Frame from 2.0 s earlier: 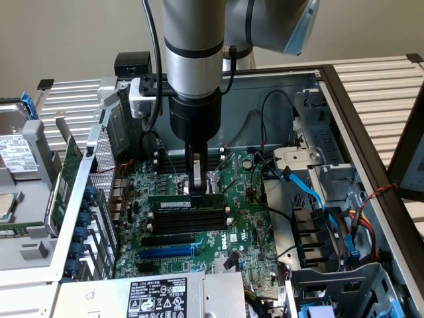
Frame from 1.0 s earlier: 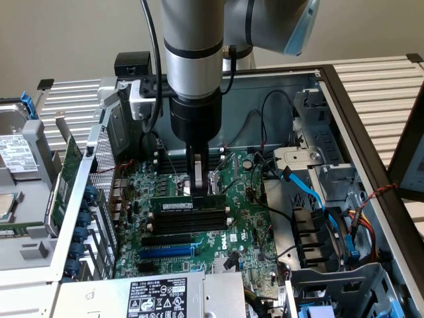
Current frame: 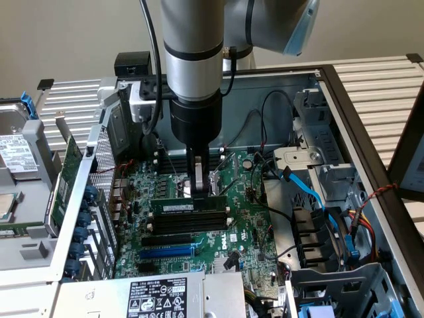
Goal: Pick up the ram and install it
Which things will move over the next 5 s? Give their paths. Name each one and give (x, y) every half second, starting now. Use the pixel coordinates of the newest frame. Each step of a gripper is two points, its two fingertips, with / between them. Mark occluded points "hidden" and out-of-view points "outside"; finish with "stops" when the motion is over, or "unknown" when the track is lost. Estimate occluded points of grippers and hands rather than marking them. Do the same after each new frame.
black two-finger gripper: (200, 208)/(200, 205) (200, 208)/(200, 206) (200, 209)/(200, 207) (199, 211)/(199, 208) (199, 212)/(199, 209) (199, 213)/(199, 211) (199, 214)/(199, 212) stops

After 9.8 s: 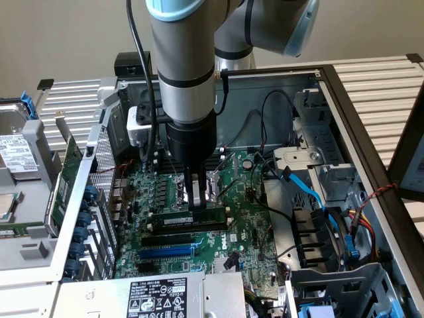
black two-finger gripper: (198, 221)/(198, 218) (198, 221)/(198, 218) (198, 221)/(198, 219) (198, 222)/(198, 217) (196, 222)/(196, 214) (195, 220)/(195, 211) (194, 217)/(194, 210) (193, 214)/(193, 210) stops

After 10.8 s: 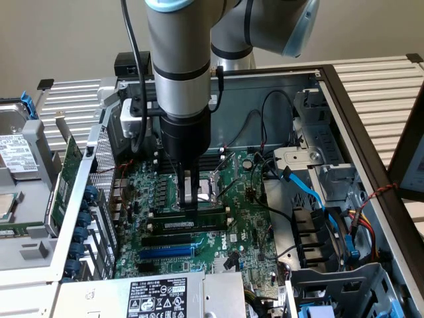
black two-finger gripper: (191, 217)/(191, 215) (190, 218)/(190, 216) (190, 218)/(190, 216) (190, 218)/(190, 216) (190, 218)/(190, 216) (189, 215)/(189, 213) (189, 209)/(189, 207) (188, 203)/(188, 201) stops

